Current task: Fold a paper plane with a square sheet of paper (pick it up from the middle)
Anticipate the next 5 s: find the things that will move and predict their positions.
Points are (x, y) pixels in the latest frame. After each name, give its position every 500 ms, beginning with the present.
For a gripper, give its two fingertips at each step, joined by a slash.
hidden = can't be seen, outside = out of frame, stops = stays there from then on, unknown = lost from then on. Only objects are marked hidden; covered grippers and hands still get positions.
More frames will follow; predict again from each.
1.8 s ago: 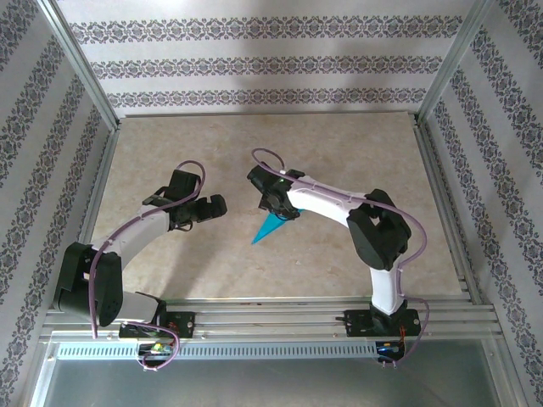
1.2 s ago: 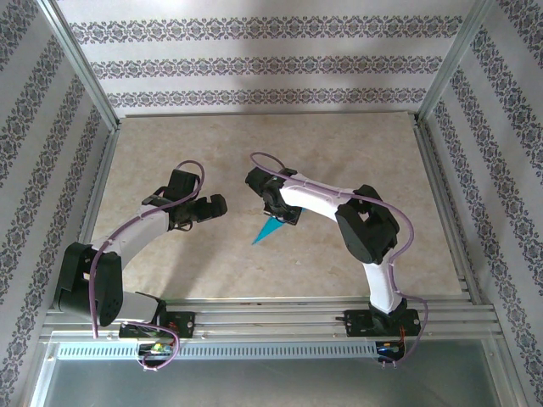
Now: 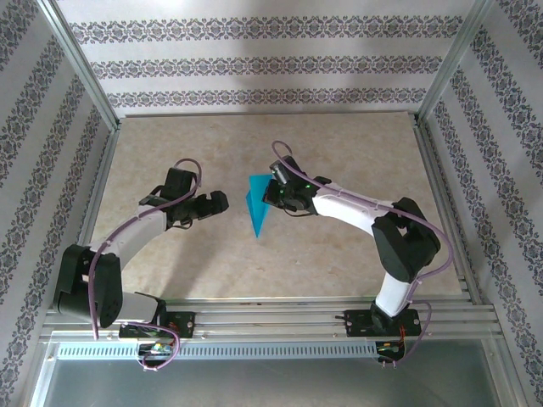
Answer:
blue paper plane: (259, 200) (241, 206) (239, 209) (240, 210) (240, 212) (242, 213) stops
robot's left gripper: (199, 213)/(224, 205) (221, 209)/(230, 203) (226, 215)/(229, 212) (228, 212)/(228, 211) (229, 214)/(229, 214) (227, 216)/(227, 215) (223, 218)/(227, 215) (232, 216)/(239, 212) (233, 220)/(241, 216) (237, 229)/(247, 225) (241, 232)/(254, 229)
robot's right gripper: (269, 197)/(270, 197) (250, 202)/(251, 202) (249, 203)/(250, 203) (254, 206)/(257, 208) (252, 209)/(257, 211) (257, 213)/(257, 213) stops

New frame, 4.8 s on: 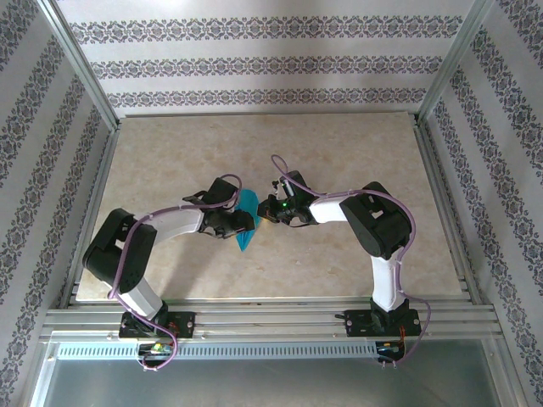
blue paper plane: (243, 216) (243, 216) (243, 216) (242, 215) (242, 214) (242, 213) (241, 214) (240, 214) (248, 202) (261, 181) (268, 173)
robot's left gripper: (240, 232)/(252, 229) (241, 231)/(250, 229) (241, 231)/(249, 229) (241, 226)/(249, 225) (243, 223)/(246, 223) (237, 221)/(239, 221) (233, 222)/(238, 222) (237, 223)/(240, 223) (237, 222)/(239, 222) (258, 182)/(260, 182) (265, 183)/(266, 183)
robot's right gripper: (257, 214)/(258, 214) (256, 214)/(258, 215) (256, 214)/(258, 215) (256, 214)/(257, 215) (256, 215)/(257, 215) (270, 196)/(275, 200) (277, 198)/(282, 201) (278, 198)/(286, 203) (284, 193)/(293, 199) (310, 181)/(333, 188) (321, 191)/(345, 198)

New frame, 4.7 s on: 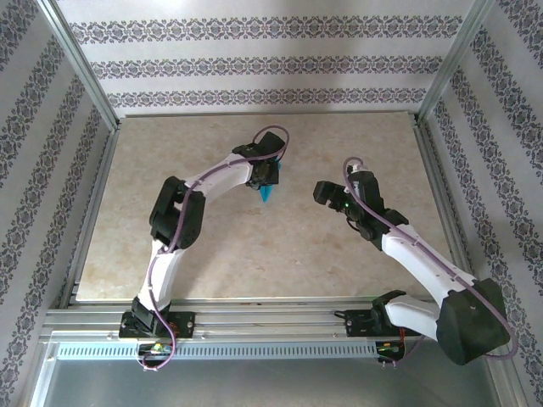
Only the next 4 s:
robot's left gripper: (264, 180)/(265, 180) (266, 182)/(269, 182) (265, 186)/(269, 186) (262, 182)/(270, 182) (211, 156)/(235, 153) (132, 205)/(162, 194) (151, 196)/(181, 193) (157, 194)/(186, 192) (157, 191)/(186, 189)
robot's right gripper: (319, 187)/(343, 195) (321, 191)/(345, 198) (320, 192)/(344, 199) (320, 191)/(345, 198) (333, 167)/(364, 173) (377, 191)/(408, 200) (360, 184)/(390, 187) (353, 184)/(382, 185) (353, 182)/(382, 183)

